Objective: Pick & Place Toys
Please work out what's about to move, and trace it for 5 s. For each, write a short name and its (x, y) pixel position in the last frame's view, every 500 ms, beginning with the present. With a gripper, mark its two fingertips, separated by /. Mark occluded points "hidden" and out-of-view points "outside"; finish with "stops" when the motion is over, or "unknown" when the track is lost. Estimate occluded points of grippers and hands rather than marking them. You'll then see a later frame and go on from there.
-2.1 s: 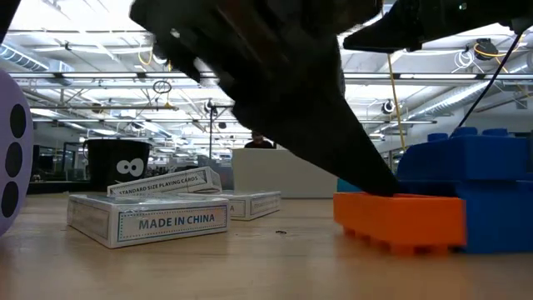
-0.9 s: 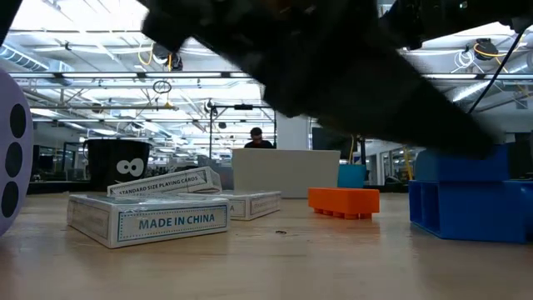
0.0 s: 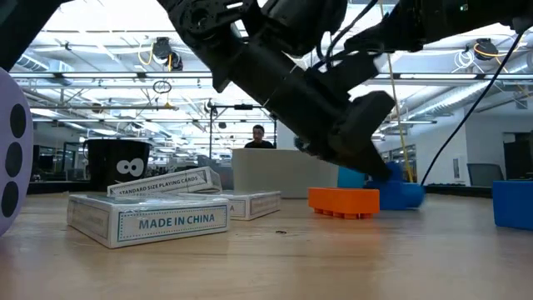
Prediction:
long blue toy brick: (393, 196) (378, 194) stops
small blue toy brick: (386, 172) (371, 172) (371, 172) (371, 172) (369, 172) (353, 175) (303, 191) (293, 193) stops
robot's left gripper: (388, 171)/(390, 171) (350, 115)/(356, 113) (274, 103)/(294, 101) (272, 108)/(292, 108) (278, 104)/(300, 102) (280, 98)/(301, 96) (266, 129)/(287, 129) (274, 127)/(295, 125) stops
robot's right gripper: (348, 44)/(347, 46) (367, 95)/(365, 93) (380, 153)/(375, 152) (375, 165)/(373, 165) (376, 176)/(373, 174) (369, 151)/(367, 152) (370, 147)/(367, 149) (381, 179)/(371, 177) (391, 181)/(372, 181) (381, 168)/(368, 165) (381, 200)/(371, 196)

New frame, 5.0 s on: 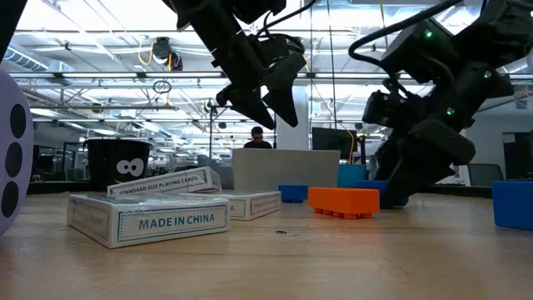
long blue toy brick: (381, 194) (383, 193) (378, 155) (360, 108) (355, 91) (322, 104) (281, 124) (251, 142) (257, 151) stops
robot's left gripper: (276, 127)/(297, 123) (278, 126)/(299, 122) (313, 109)/(337, 90) (331, 103)/(355, 79) (350, 95)/(369, 69) (337, 89)/(347, 76) (267, 106)/(278, 102) (248, 140)/(267, 138) (251, 126)/(276, 120) (256, 55)/(272, 37) (245, 62)/(258, 37)
robot's right gripper: (381, 200)/(371, 196) (381, 189)/(372, 189) (375, 161)/(365, 154) (353, 101)/(349, 90) (351, 90)/(350, 78) (350, 89)/(351, 79) (351, 92)/(352, 82) (351, 91)/(352, 82) (351, 91)/(352, 82) (357, 93)/(350, 93) (355, 145)/(320, 156)

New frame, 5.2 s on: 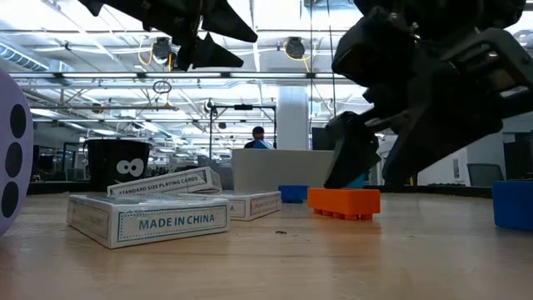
orange toy brick: (344, 203) (373, 197) (373, 197) (377, 193) (381, 190) (384, 188) (387, 186) (361, 159) (333, 115) (326, 94) (325, 90)
robot's left gripper: (245, 61)/(258, 37) (244, 64)/(257, 40) (244, 64)/(257, 39) (244, 64)/(257, 40) (243, 65)/(257, 40) (243, 65)/(257, 40) (243, 65)/(257, 40) (245, 65)/(260, 32) (283, 98)/(302, 60) (322, 110)/(342, 69) (339, 96)/(346, 83)
robot's right gripper: (396, 190)/(346, 195) (386, 160)/(366, 153) (367, 167)/(376, 167) (371, 189)/(383, 189) (376, 194)/(377, 188) (388, 201)/(380, 194) (379, 192)/(368, 189) (352, 158)/(337, 158) (317, 119)/(314, 106) (312, 96)/(312, 80) (313, 98)/(313, 81)

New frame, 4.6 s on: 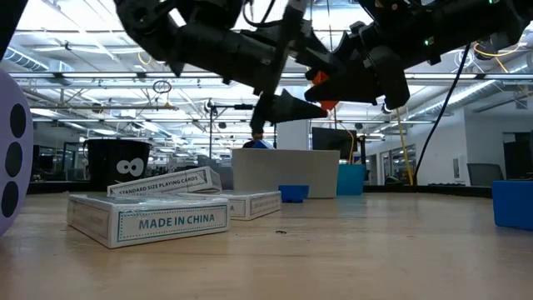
orange toy brick: (326, 91) (325, 90) (309, 66) (308, 21) (295, 89) (298, 130) (305, 153) stops
robot's left gripper: (329, 109)/(351, 70) (338, 93)/(344, 80) (329, 56)/(333, 43) (333, 13)/outside (302, 87)/(309, 80) (294, 139)/(306, 130) (294, 94)/(306, 80) (308, 87)/(321, 70) (294, 149)/(322, 136) (283, 183)/(310, 179) (284, 196)/(310, 194)
robot's right gripper: (312, 95)/(312, 80) (314, 97)/(314, 81) (327, 81)/(332, 62) (344, 103)/(343, 92) (353, 93)/(355, 90) stops

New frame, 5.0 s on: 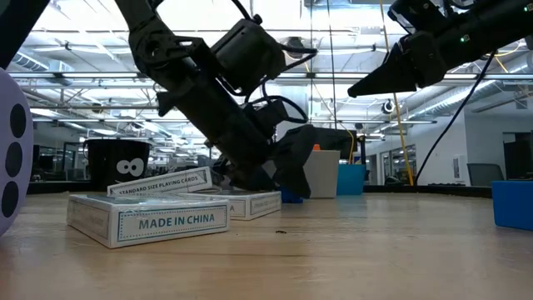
small blue toy brick: (290, 194) (303, 191) (292, 180) (275, 166) (257, 153) hidden hidden hidden hidden hidden hidden
robot's left gripper: (284, 196)/(310, 194) (296, 195)/(310, 193) (300, 120)/(312, 112) (240, 105)/(252, 102) (245, 152)/(261, 149) (250, 117)/(270, 105) (258, 46)/(270, 16) (186, 105)/(165, 90) (186, 169)/(186, 172) (193, 171)/(182, 175) (197, 157)/(178, 152)

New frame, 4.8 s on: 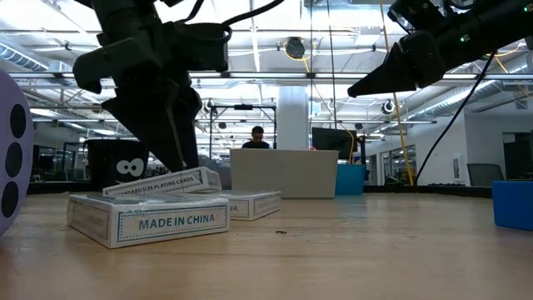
playing card box: (162, 185) (166, 186) (170, 187) (187, 185) (193, 178) (202, 162) (228, 117) (235, 102) (229, 118) (253, 120) (275, 110)
playing card box: (235, 204) (242, 205) (249, 206) (258, 206) (264, 207) stops
robot's left gripper: (198, 167)/(183, 171) (183, 167)/(164, 165) (193, 191)/(177, 202) (200, 208)/(188, 224) (204, 193)/(201, 197) (222, 135)/(223, 135) (242, 104)/(244, 103) (261, 51)/(264, 51) (238, 102)/(240, 102) (253, 115)/(255, 116) (283, 93)/(284, 92)
robot's right gripper: (352, 92)/(355, 91) (352, 92)/(355, 91) (352, 92)/(355, 91) (352, 92)/(355, 91) (352, 92)/(355, 91) (352, 91)/(355, 91) (352, 91)/(355, 90) (352, 92)/(354, 90) (339, 86)/(345, 79) (337, 97)/(344, 92) (333, 92)/(338, 88)

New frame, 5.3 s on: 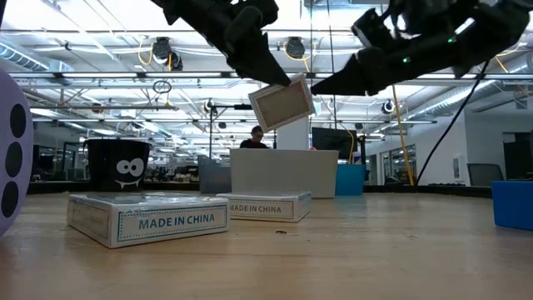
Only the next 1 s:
robot's left gripper: (289, 85)/(290, 84) (289, 85)/(290, 82) (288, 74)/(291, 66)
robot's right gripper: (316, 89)/(318, 89) (297, 104)/(296, 102) (299, 107)/(298, 106)

